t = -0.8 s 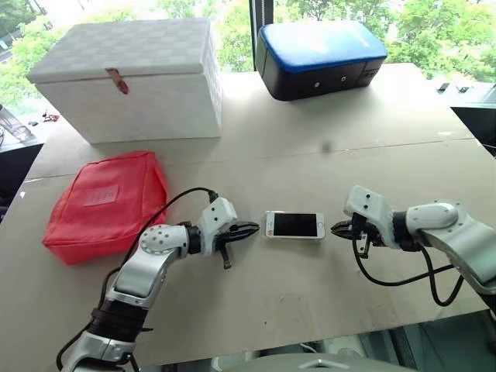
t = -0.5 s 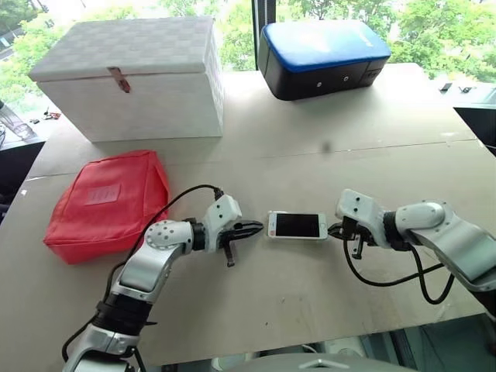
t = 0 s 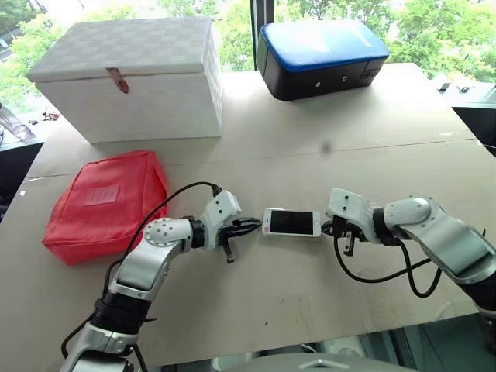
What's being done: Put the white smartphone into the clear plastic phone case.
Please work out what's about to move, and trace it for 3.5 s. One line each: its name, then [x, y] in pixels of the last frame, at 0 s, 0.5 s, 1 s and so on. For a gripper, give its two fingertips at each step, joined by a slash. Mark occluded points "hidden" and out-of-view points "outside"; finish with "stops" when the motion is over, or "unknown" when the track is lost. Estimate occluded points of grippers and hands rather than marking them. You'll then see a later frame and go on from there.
left gripper: [261, 224]/[260, 221] [257, 210]/[256, 207] [279, 225]/[278, 222] [281, 226]/[280, 223] [283, 228]/[281, 224] [270, 221]/[262, 216] [247, 209]/[228, 201] [229, 223]/[200, 209]
right gripper: [321, 230]/[321, 227] [340, 215]/[340, 212] [312, 206]/[313, 203] [310, 212]/[310, 209] [307, 218]/[307, 215] [313, 220]/[320, 211] [325, 216]/[342, 199] [357, 220]/[382, 198]

